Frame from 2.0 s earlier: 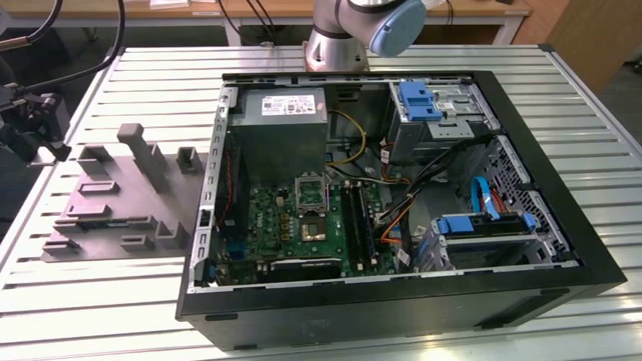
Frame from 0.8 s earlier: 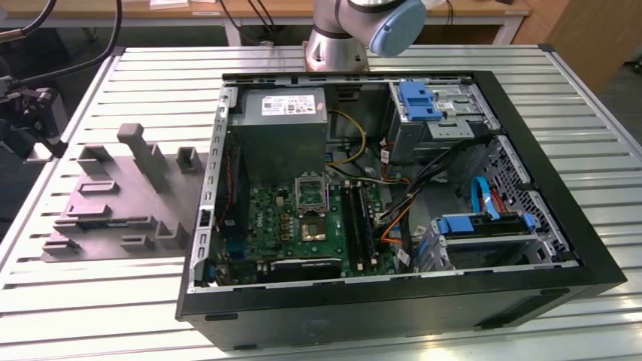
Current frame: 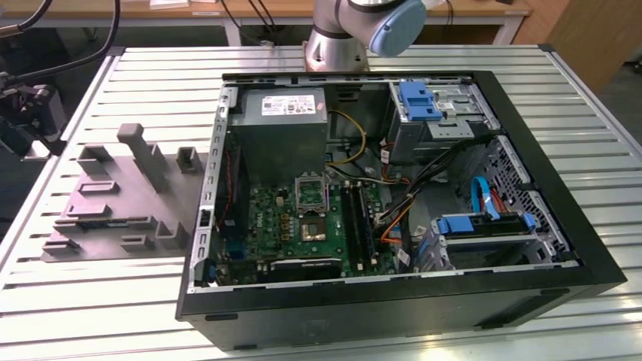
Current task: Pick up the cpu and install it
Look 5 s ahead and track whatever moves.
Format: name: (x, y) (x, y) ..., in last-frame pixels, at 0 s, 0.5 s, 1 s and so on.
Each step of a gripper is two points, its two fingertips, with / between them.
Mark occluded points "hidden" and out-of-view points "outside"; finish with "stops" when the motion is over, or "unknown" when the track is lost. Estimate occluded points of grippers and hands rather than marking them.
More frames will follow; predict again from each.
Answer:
gripper: (64, 157)/(36, 158) (63, 156)/(35, 157) (61, 155)/(34, 156) (61, 154)/(33, 156) (61, 154)/(33, 155) (59, 152)/(31, 153) (58, 151)/(30, 152) stops

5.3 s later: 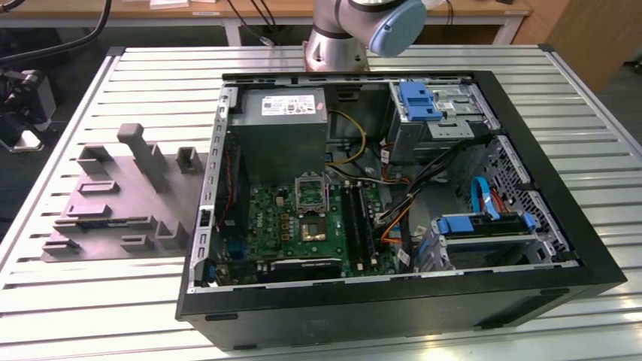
gripper: (55, 147)/(26, 149) (54, 147)/(26, 148) (54, 146)/(25, 148) (52, 144)/(23, 145) (51, 143)/(22, 145) (49, 142)/(20, 143) (47, 138)/(17, 140) (43, 134)/(13, 136) (39, 130)/(9, 132) (34, 125)/(3, 127) (29, 120)/outside

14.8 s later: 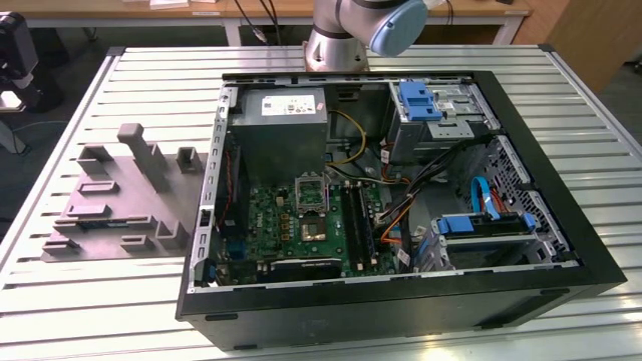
gripper: (38, 110)/(5, 111) (39, 110)/(6, 111) (40, 110)/(8, 111) (41, 110)/(9, 111) (42, 110)/(10, 111) (45, 110)/(13, 111) (46, 109)/(14, 111) (48, 109)/(16, 111) (50, 109)/(17, 111) stops

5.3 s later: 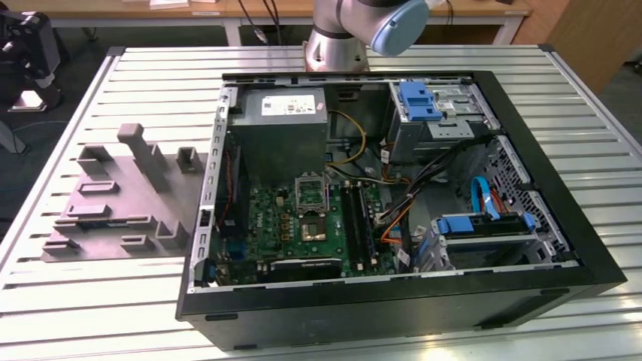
gripper: (57, 109)/(25, 110) (63, 109)/(31, 110) (68, 108)/(36, 110) (72, 108)/(40, 110) (74, 108)/(42, 110) (74, 108)/(42, 109) (77, 108)/(45, 109) (76, 107)/(44, 108) stops

